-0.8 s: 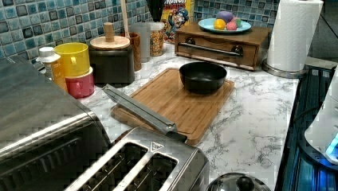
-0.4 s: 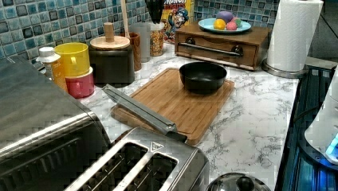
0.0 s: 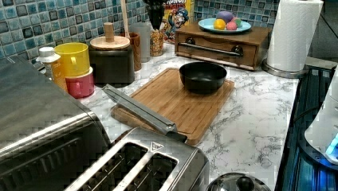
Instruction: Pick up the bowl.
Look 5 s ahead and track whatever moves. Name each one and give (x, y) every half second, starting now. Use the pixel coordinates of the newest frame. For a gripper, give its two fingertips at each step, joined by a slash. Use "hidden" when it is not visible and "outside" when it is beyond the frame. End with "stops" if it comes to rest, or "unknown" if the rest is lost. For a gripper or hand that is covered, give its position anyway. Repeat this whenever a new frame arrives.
black bowl: (203, 78) (203, 78) (203, 78) (203, 78) (203, 78) (203, 78) (203, 78) (203, 77) (202, 76) (199, 75) (193, 72)
robot gripper: (155, 30)/(158, 29) (180, 39)/(184, 38) (199, 43)/(212, 41) (211, 50)/(225, 48) (212, 59)/(224, 57) (210, 66)/(221, 63) (211, 70)/(222, 68) (214, 71)/(221, 70) (216, 70)/(219, 69) (216, 69)/(218, 68) (211, 66)/(214, 65)

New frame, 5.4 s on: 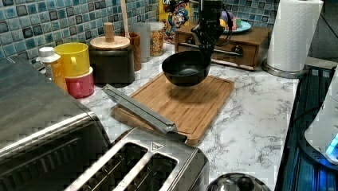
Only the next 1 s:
black bowl: (186, 68) (173, 56) (165, 49)
robot gripper: (205, 62)/(208, 61) (193, 48)/(195, 46) (186, 39)/(188, 38)

